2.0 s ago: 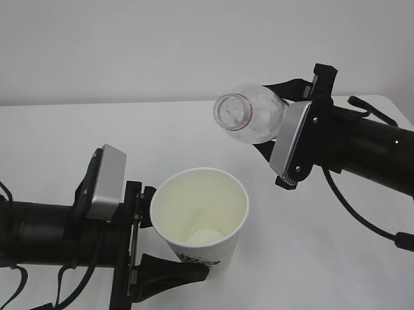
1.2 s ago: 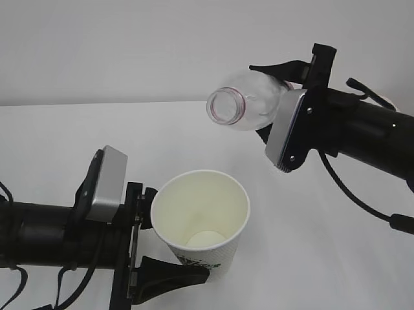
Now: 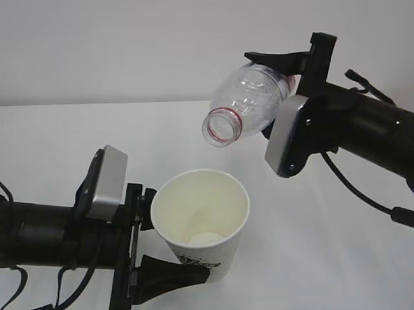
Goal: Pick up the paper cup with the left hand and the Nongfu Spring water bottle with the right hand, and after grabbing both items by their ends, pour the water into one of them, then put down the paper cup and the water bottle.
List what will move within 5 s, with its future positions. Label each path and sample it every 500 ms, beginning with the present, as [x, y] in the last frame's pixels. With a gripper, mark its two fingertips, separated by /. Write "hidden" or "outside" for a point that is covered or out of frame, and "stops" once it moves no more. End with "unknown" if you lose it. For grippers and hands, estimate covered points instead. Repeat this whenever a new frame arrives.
clear plastic water bottle with red neck ring: [253, 97] [252, 94] [252, 92] [252, 91] [252, 90] [252, 89] [252, 88] stops
robot's right gripper: [241, 96]/[251, 57] [241, 90]/[251, 51] [241, 87]/[250, 48] [241, 85]/[250, 46] [241, 84]/[251, 45] [241, 83]/[251, 44] [242, 81]/[252, 42] stops

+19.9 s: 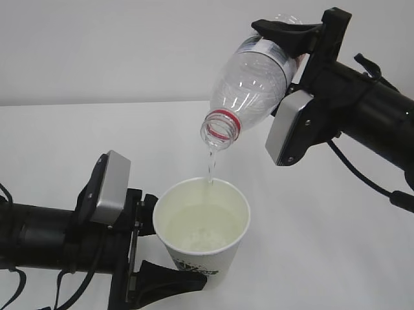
white paper cup: [202, 232] [202, 231] [202, 229] [201, 228] [201, 228] [201, 228] [201, 228] [201, 228] [201, 227] [201, 224] [201, 223]
clear plastic water bottle with red neck ring: [255, 77] [255, 77] [258, 74] [261, 71] [269, 61] [281, 46] [301, 29] [320, 17] [332, 10] [340, 5] [350, 9]
robot's left gripper: [198, 232]/[202, 276] [198, 231]/[202, 275] [197, 228]/[202, 271] [197, 228]/[202, 271] [197, 229]/[202, 271] [197, 229]/[202, 271] [197, 229]/[202, 271] [197, 229]/[202, 271] [197, 229]/[202, 271] [197, 227]/[203, 268] [197, 226]/[203, 267]
robot's right gripper: [249, 66]/[260, 27] [249, 65]/[260, 27] [248, 66]/[261, 27] [248, 66]/[262, 26] [253, 61]/[272, 21] [258, 55]/[281, 17] [273, 44]/[304, 12] [288, 35]/[323, 11] [296, 31]/[332, 11] [303, 28]/[339, 13] [314, 34]/[350, 23]

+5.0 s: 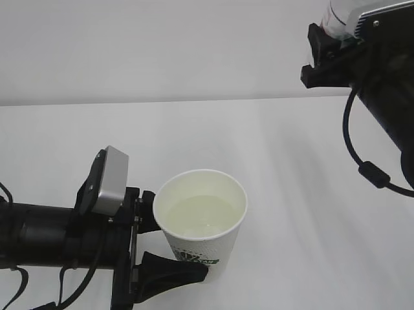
clear plastic water bottle with red neck ring: [351, 10] [355, 25] [354, 44] [352, 54] [349, 62] [346, 75] [347, 77] [343, 85] [343, 91] [341, 102] [338, 111]
robot's left gripper: [197, 226]/[203, 267] [196, 226]/[203, 267] [196, 226]/[203, 267] [196, 226]/[203, 267] [196, 226]/[203, 266] [196, 225]/[203, 265] [196, 224]/[203, 264] [196, 224]/[203, 263] [196, 222]/[203, 261] [196, 221]/[203, 260] [195, 219]/[203, 258]
robot's right gripper: [315, 34]/[352, 24] [321, 49]/[356, 43] [320, 68]/[354, 64] [318, 83]/[350, 80] [316, 89]/[348, 86] [311, 103]/[343, 99] [312, 100]/[343, 96] [311, 107]/[341, 103] [313, 112]/[343, 108] [312, 120]/[343, 116] [309, 133]/[339, 129]

